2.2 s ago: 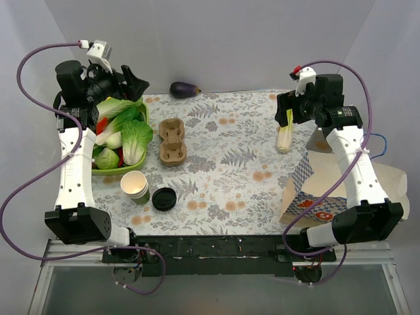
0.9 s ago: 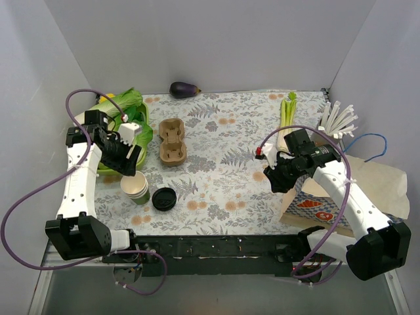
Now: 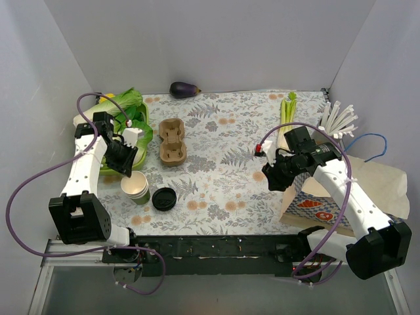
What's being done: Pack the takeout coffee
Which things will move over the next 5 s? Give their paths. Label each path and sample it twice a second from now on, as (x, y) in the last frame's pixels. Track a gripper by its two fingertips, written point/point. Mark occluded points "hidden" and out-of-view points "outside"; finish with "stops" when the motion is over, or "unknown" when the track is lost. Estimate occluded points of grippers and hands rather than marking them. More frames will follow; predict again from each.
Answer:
green paper cup: (135, 185) (135, 183) (133, 177) (136, 177) (141, 180) stops
stack of green paper cups: (136, 189) (136, 187) (135, 181) (138, 180) (143, 183) (143, 183) (143, 183) (143, 183) (138, 184) (134, 184) (140, 185)
robot's left gripper: (127, 174)/(131, 176) (126, 174)/(127, 175) (119, 164)/(120, 164) (125, 172)/(126, 172) (131, 176)/(132, 176) (129, 176)/(130, 176) stops
robot's right gripper: (269, 189)/(273, 182) (267, 186)/(271, 180) (262, 183)/(266, 176) (219, 166)/(225, 156) (174, 171)/(178, 164) (158, 177)/(162, 172) (155, 179)/(159, 174) (153, 178)/(157, 175) (151, 183)/(156, 180) (149, 183)/(155, 179) (154, 184)/(161, 178)

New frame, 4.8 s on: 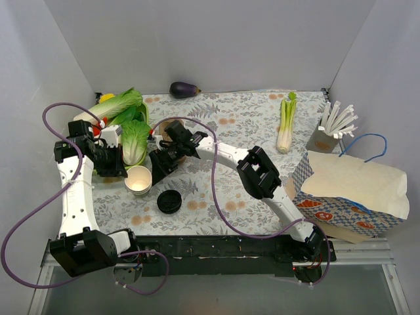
green paper cup: (138, 179) (137, 177) (132, 169) (144, 157) (168, 144) (196, 150) (215, 157) (223, 169) stops
blue checkered paper bag: (346, 196) (346, 196) (346, 196) (346, 196) (347, 196) (355, 198) (360, 200) stops
robot's left gripper: (127, 175)/(128, 175) (127, 179)/(129, 179) (119, 166)/(120, 166) (119, 145)/(121, 145) (159, 136)/(160, 136) (195, 138)/(196, 138) (208, 147)/(209, 148) (216, 159)/(217, 160) (213, 152)/(222, 158) (182, 173)/(192, 182) (174, 199)/(181, 205)
robot's right gripper: (151, 184)/(158, 179) (167, 170)/(171, 160) (178, 165)/(179, 151) (213, 170)/(217, 157) (265, 184)/(271, 177) (287, 174)/(295, 169) (276, 141)/(287, 131) (266, 147)/(276, 137) (266, 149)/(276, 139) stops

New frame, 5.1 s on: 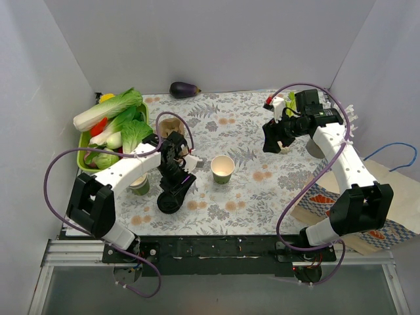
black cup lid: (169, 200) (169, 200) (169, 200) (170, 201) (170, 200) (171, 194) (194, 165) (212, 161) (226, 158) (221, 159) (224, 161)
robot's left gripper: (175, 200)/(181, 205) (178, 202)/(183, 205) (179, 203)/(182, 205) (179, 205)/(182, 206) (179, 205)/(180, 206) (173, 203)/(174, 204) (198, 169)/(198, 169) (220, 154)/(220, 155) (224, 158)/(224, 158) (218, 159)/(218, 159) (216, 156)/(216, 156)
robot's right gripper: (264, 150)/(274, 140) (264, 153)/(274, 143) (264, 152)/(274, 143) (264, 152)/(274, 142) (263, 152)/(274, 142) (262, 152)/(272, 142) (256, 137)/(265, 126) (246, 138)/(252, 129) (243, 148)/(246, 140) (236, 152)/(240, 144) (235, 150)/(241, 142)

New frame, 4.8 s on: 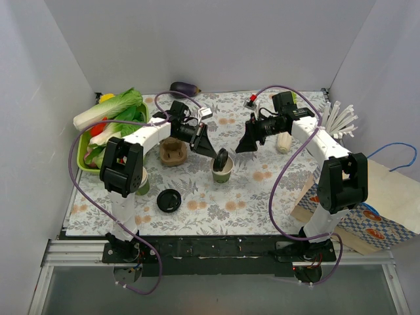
black cup lid: (220, 160) (230, 164) (244, 182) (244, 182) (245, 184) (245, 184) (244, 183) (240, 164) (216, 154) (217, 155) (220, 155)
robot's left gripper: (217, 157)/(217, 157) (216, 156)/(216, 156) (212, 152)/(214, 151) (202, 138)/(207, 140) (199, 140)/(205, 142) (198, 142)/(204, 144) (198, 142)/(204, 144) (192, 149)/(202, 152) (191, 145)/(202, 153) (194, 147)/(205, 154) (201, 148)/(210, 154)
robot's right gripper: (235, 150)/(240, 143) (233, 151)/(239, 144) (241, 156)/(245, 144) (256, 193)/(254, 181) (252, 194)/(249, 186) (251, 194)/(248, 189) (250, 193)/(250, 192) (243, 169)/(243, 169) (219, 156)/(219, 156) (220, 151)/(220, 151) (222, 151)/(222, 151)

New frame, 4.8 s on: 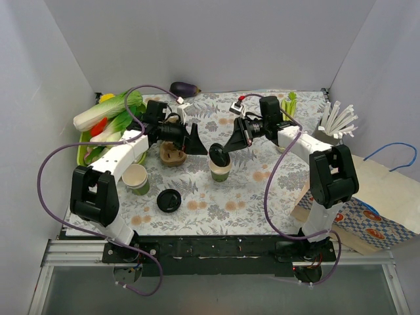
robot's left gripper: (197, 147)/(208, 153) (203, 150)/(212, 155) (207, 149)/(216, 155) (207, 148)/(216, 154) (207, 148)/(216, 154) (209, 149)/(217, 155) (209, 149)/(218, 155) stops
robot's right gripper: (222, 150)/(222, 150) (224, 150)/(224, 150) (225, 152)/(225, 152) (225, 153)/(225, 153) (227, 154)/(227, 154) (229, 153)/(229, 154) (230, 154)/(230, 154) stops

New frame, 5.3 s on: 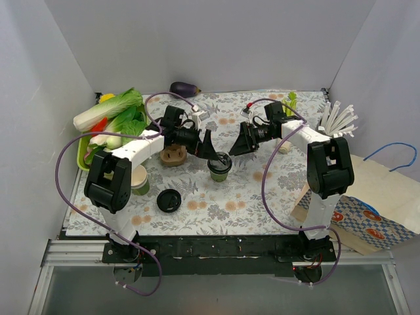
brown cardboard cup carrier: (173, 142) (173, 142) (173, 142) (173, 142) (175, 142) (177, 141) (183, 139) (186, 140) stops
robot's left gripper: (208, 154)/(218, 158) (202, 164)/(211, 162) (203, 162)/(211, 158) (204, 168)/(211, 164) (206, 168)/(212, 163) (205, 169)/(209, 165) (205, 170)/(209, 163) (206, 162)/(210, 156) (207, 158)/(211, 152) (207, 162)/(210, 155) (207, 162)/(210, 157)
robot's right gripper: (229, 153)/(234, 154) (226, 159)/(230, 161) (224, 162)/(227, 165) (222, 161)/(225, 165) stops

